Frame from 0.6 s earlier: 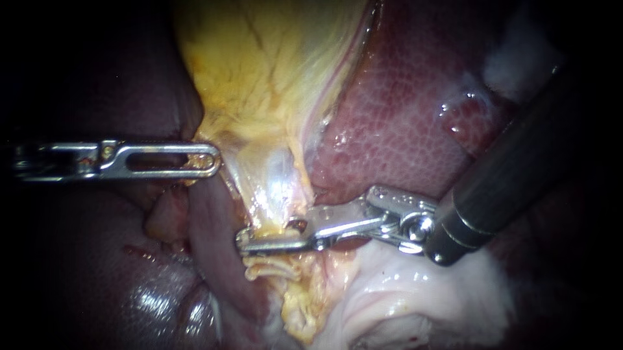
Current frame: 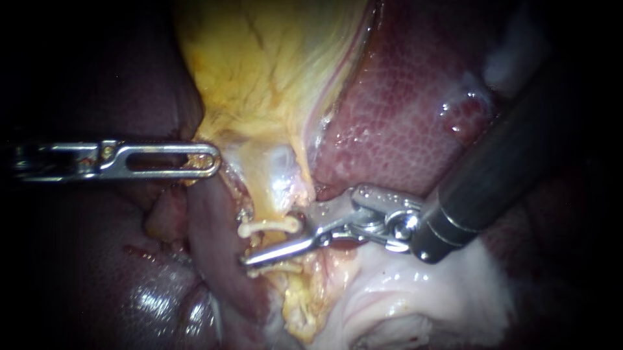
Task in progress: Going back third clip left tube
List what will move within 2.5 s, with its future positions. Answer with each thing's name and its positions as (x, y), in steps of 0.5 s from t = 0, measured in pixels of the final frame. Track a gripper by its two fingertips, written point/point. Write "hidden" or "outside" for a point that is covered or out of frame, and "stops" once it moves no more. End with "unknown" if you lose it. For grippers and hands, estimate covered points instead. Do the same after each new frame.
white surgical clip: (269, 227) (273, 224) (278, 221) (284, 224) (297, 231) (302, 233)
yellow gallbladder with duct: (274, 92) (275, 92) (275, 92) (281, 94) (294, 98) (301, 99)
left gripper: (220, 158)/(217, 165) (220, 159)/(218, 166) (221, 160)/(218, 166) (237, 167)/(234, 174) (270, 179)/(266, 189) (283, 181)/(278, 192)
right gripper: (243, 218)/(243, 262) (277, 207)/(283, 255) (310, 197)/(323, 247) (361, 180)/(372, 233) (381, 172)/(392, 227) (380, 173)/(391, 228)

